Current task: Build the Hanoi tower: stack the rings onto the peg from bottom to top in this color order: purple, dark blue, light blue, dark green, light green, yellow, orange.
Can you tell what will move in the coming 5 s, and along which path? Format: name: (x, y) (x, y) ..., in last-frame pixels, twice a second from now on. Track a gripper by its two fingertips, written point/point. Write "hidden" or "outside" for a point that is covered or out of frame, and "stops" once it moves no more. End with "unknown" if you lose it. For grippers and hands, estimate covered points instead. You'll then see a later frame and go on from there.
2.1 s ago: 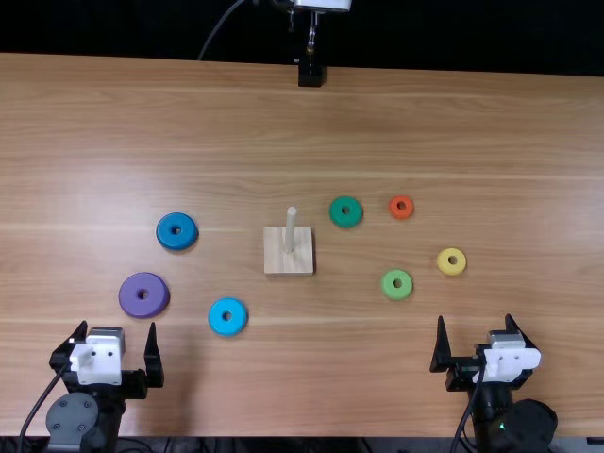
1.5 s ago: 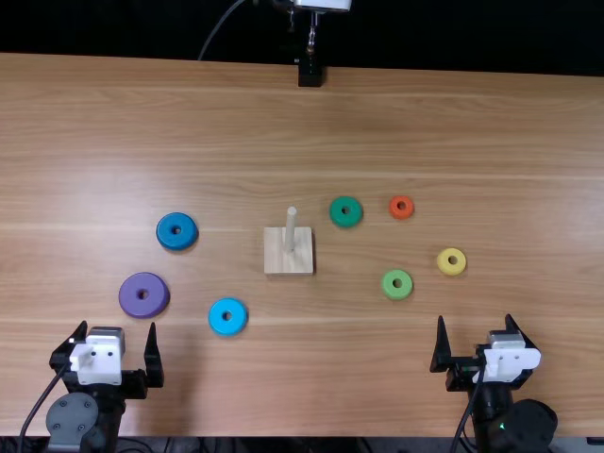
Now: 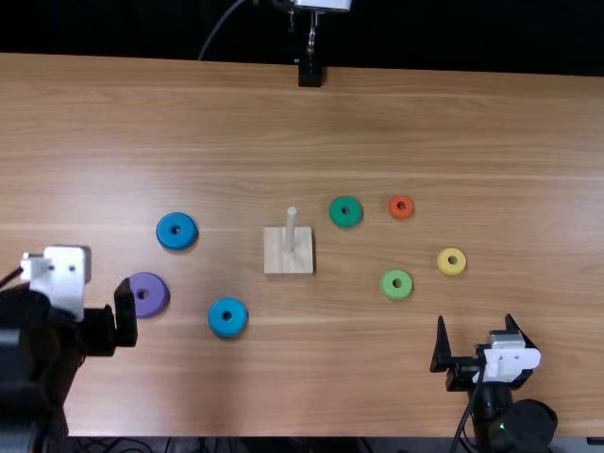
purple ring: (143, 294) (143, 294) (143, 294) (143, 294) (143, 294) (143, 294) (143, 294) (143, 294) (143, 294) hidden (176, 235)
robot's left gripper: (50, 280)/(127, 281) (90, 281)/(154, 288) (100, 295)/(158, 305) (101, 285)/(157, 294) (112, 286)/(167, 298) (116, 282)/(171, 292) (119, 285)/(173, 295) (120, 295)/(173, 305) (123, 295)/(169, 304) (117, 280)/(165, 289) (138, 239)/(190, 257)

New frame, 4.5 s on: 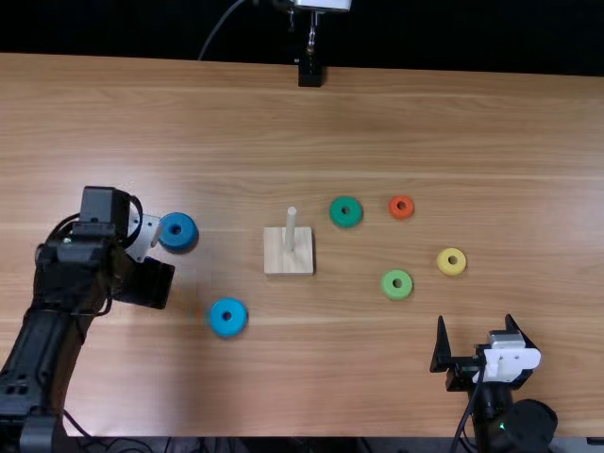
purple ring: hidden (176, 235) hidden hidden hidden hidden (292, 224) (291, 235) (290, 244) stops
robot's left gripper: (116, 279)/(165, 289) (141, 236)/(193, 254) (207, 212)/(259, 232) (248, 209)/(298, 230) (265, 200)/(314, 220) (268, 201)/(316, 221) (269, 207)/(316, 226) (262, 211)/(316, 233) (252, 185)/(312, 206) (131, 147)/(205, 153) (127, 198)/(188, 197)

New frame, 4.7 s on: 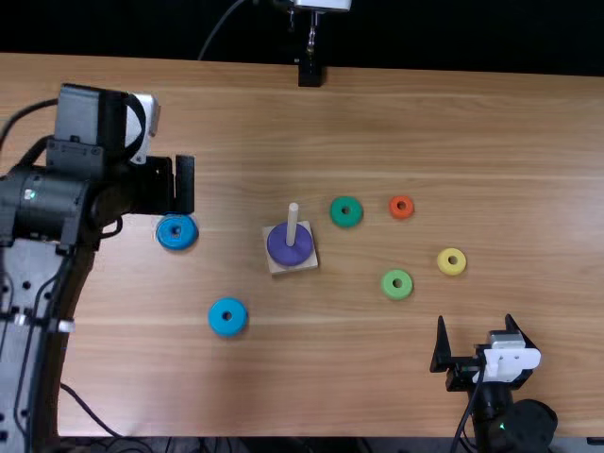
dark blue ring: (176, 231) (176, 231) (176, 231) (176, 231) hidden hidden hidden (170, 209) hidden hidden hidden
robot's left gripper: (121, 176)/(191, 178) (135, 206)/(193, 205) (142, 211)/(197, 218) (149, 226)/(201, 236) (156, 229)/(207, 240) (164, 232)/(200, 240) (160, 228)/(198, 237) (152, 200)/(196, 212) (209, 177)/(255, 194) (250, 194)/(294, 213) (261, 200)/(304, 219)

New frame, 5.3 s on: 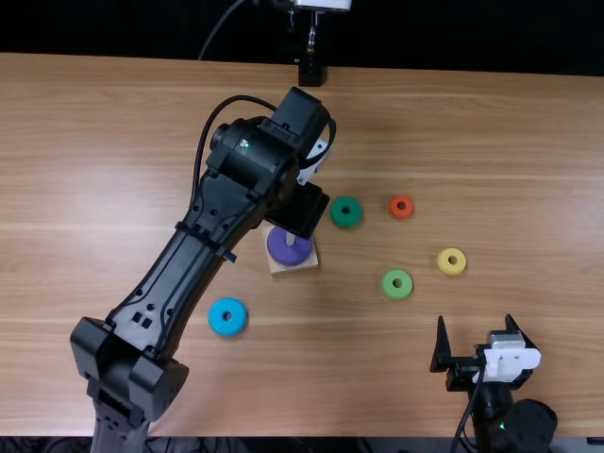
dark blue ring: hidden hidden (291, 221) (291, 229) (291, 238) stops
robot's left gripper: (268, 201)/(310, 221) (271, 202)/(313, 221) (272, 205)/(313, 223) (269, 207)/(320, 230) (275, 171)/(331, 196) (222, 124)/(288, 145) (159, 251)/(221, 256) (171, 295)/(228, 304) (193, 315)/(247, 331) (195, 320)/(248, 337) (206, 305)/(258, 321)

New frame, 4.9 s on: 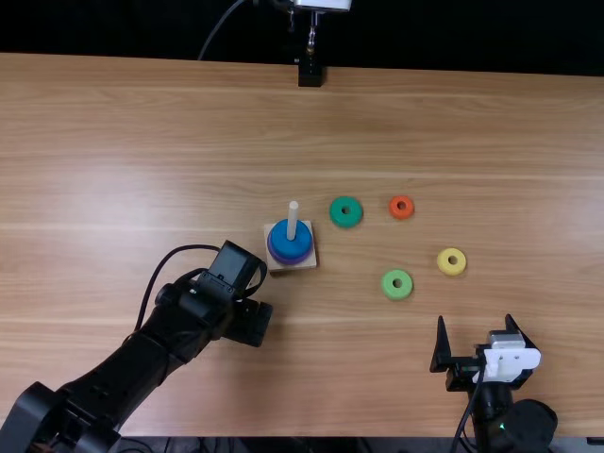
robot's left gripper: (206, 305)/(258, 321) (206, 305)/(258, 321) (205, 306)/(257, 323) (208, 310)/(251, 324) (210, 315)/(245, 326) (204, 318)/(240, 329) (216, 251)/(258, 261) (234, 209)/(277, 220) (258, 193)/(299, 205) (269, 197)/(309, 210) (273, 200)/(313, 213)

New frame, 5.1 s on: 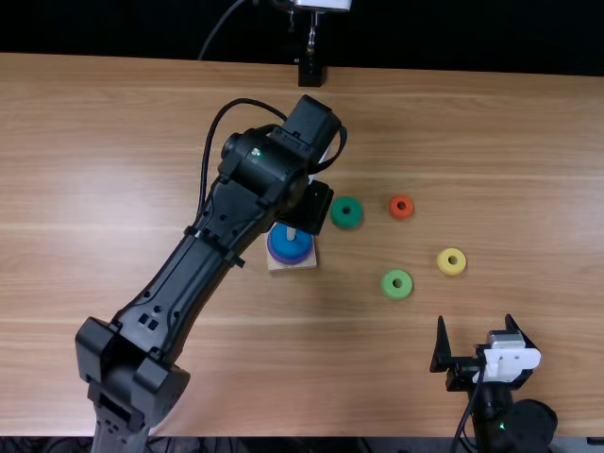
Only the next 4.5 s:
robot's left gripper: (273, 201)/(314, 214) (265, 203)/(318, 221) (175, 137)/(243, 143) (98, 221)/(164, 217) (100, 303)/(161, 301) (100, 310)/(161, 311) (99, 316)/(161, 318) stops

